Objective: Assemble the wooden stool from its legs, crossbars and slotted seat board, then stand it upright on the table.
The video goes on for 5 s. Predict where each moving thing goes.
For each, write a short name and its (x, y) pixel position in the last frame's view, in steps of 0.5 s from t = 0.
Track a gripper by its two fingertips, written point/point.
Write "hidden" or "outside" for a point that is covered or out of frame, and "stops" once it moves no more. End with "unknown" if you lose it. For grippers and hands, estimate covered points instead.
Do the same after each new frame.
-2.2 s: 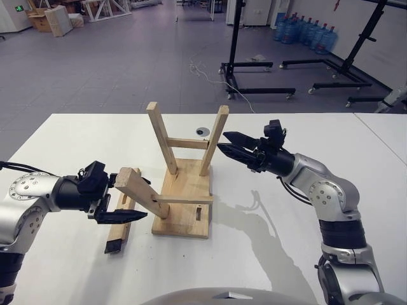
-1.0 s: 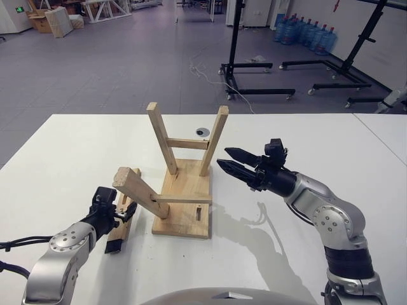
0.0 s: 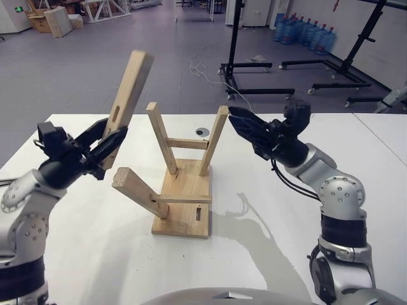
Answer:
wooden leg with black tip: (125, 113) (160, 115) (177, 127) (193, 130) (221, 159) (223, 177) (217, 183) (218, 179) (219, 186) (218, 189) (215, 189)
left gripper: (112, 118)/(127, 128) (155, 122)/(162, 135) (176, 132)/(179, 148) (177, 130)/(179, 146) (91, 96)/(103, 106) (72, 109)/(83, 111) (83, 119)/(92, 120) (92, 126)/(102, 128) (95, 129)/(106, 131) (101, 132)/(112, 134) (110, 134)/(122, 137)
right gripper: (228, 107)/(228, 116) (196, 95)/(193, 107) (173, 100)/(169, 112) (187, 99)/(185, 109) (217, 131)/(216, 142) (221, 150)/(220, 160) (216, 155)/(214, 166) (214, 156)/(211, 171) (216, 166)/(212, 183) (214, 171)/(210, 190) (209, 173)/(206, 193)

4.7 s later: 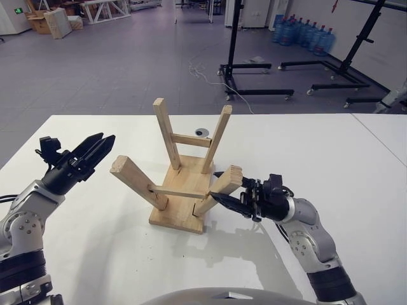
wooden leg with black tip: (218, 190) (212, 189) (222, 186) (228, 184) (230, 182) (230, 182) (229, 182) (229, 179) (232, 174) (235, 167) (237, 161)
wooden stool body: (177, 173) (174, 171) (182, 172) (187, 173) (189, 173) (189, 173) (188, 173) (189, 172) (192, 170) (193, 167) (193, 165)
left gripper: (103, 133)/(115, 135) (114, 135)/(127, 139) (122, 140)/(143, 138) (117, 143)/(142, 137) (100, 141)/(128, 132) (128, 104)/(160, 116) (160, 87)/(196, 107) (144, 85)/(183, 101) (113, 81)/(152, 93) (108, 97)/(144, 105) (118, 120)/(151, 127)
right gripper: (214, 173)/(209, 193) (207, 173)/(203, 193) (215, 171)/(215, 190) (221, 165)/(224, 189) (229, 150)/(234, 180) (241, 116)/(240, 141) (244, 106)/(233, 125) (244, 116)/(228, 134) (242, 133)/(224, 152) (248, 120)/(223, 144) (250, 100)/(220, 129)

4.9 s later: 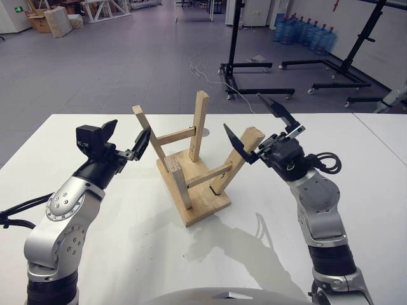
wooden leg with black tip: (237, 161) (237, 161) (235, 162) (235, 161) (235, 159) (236, 158) (237, 158) (236, 159) (233, 161) (230, 162) (229, 162)
left gripper: (117, 119)/(150, 126) (123, 123)/(155, 130) (128, 124)/(159, 131) (126, 123)/(158, 129) (123, 121)/(155, 127) (141, 127)/(167, 143) (161, 131)/(183, 146) (170, 129)/(192, 141) (164, 122)/(187, 132) (130, 108)/(154, 113) (109, 111)/(134, 115)
right gripper: (258, 93)/(224, 123) (219, 126)/(205, 152) (210, 132)/(199, 158) (228, 114)/(204, 140) (251, 92)/(212, 118) (283, 78)/(253, 91) (270, 104)/(251, 107) (256, 109)/(237, 114) (251, 112)/(230, 120) (259, 127)/(238, 137) (245, 161)/(226, 171)

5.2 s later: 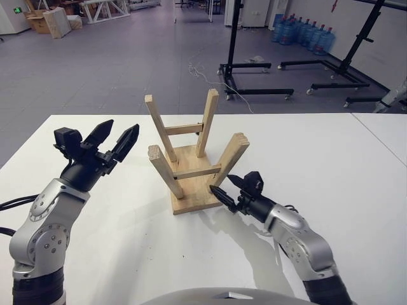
wooden leg with black tip: (228, 163) (247, 135) (246, 137) (245, 139) (245, 145) (246, 159) (247, 172) (246, 172) (243, 168) (241, 164) (239, 162)
wooden stool body: (193, 158) (203, 149) (203, 151) (202, 153) (201, 160) (202, 175) (203, 191) (203, 192) (203, 190) (203, 187) (203, 186)
left gripper: (113, 119)/(139, 124) (122, 125)/(148, 130) (134, 142)/(157, 153) (147, 159)/(166, 175) (154, 173)/(169, 192) (153, 183)/(162, 201) (153, 192)/(155, 210) (150, 194)/(151, 216) (146, 193)/(148, 221) (142, 192)/(144, 226) (151, 201)/(155, 226)
right gripper: (227, 175)/(209, 185) (265, 169)/(244, 170) (247, 173)/(231, 176) (230, 177)/(218, 182) (223, 182)/(214, 189) (233, 187)/(226, 196) (243, 193)/(237, 204) (248, 200)/(244, 214) (252, 208)/(250, 225) (256, 215)/(256, 236) (250, 215)/(247, 230)

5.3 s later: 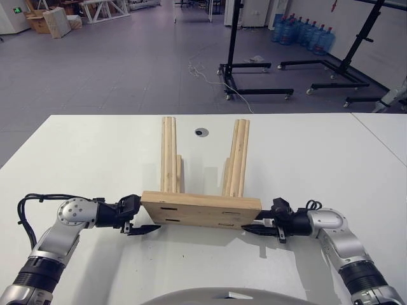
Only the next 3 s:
wooden leg with black tip: (238, 161) (245, 154) (251, 161) (253, 175) (249, 175) (249, 175) (229, 136)
wooden stool body: (202, 185) (208, 186) (215, 186) (220, 185) (220, 184) (220, 184) (206, 145)
left gripper: (156, 206)/(161, 226) (155, 196)/(162, 207) (150, 174)/(156, 179) (144, 150)/(147, 155) (139, 159)/(145, 166) (162, 229)/(165, 255) (155, 169)/(172, 183)
right gripper: (247, 215)/(241, 227) (270, 205)/(267, 217) (286, 196)/(287, 198) (293, 185)/(300, 174) (290, 167)/(303, 159) (272, 237)/(289, 250) (231, 177)/(231, 188)

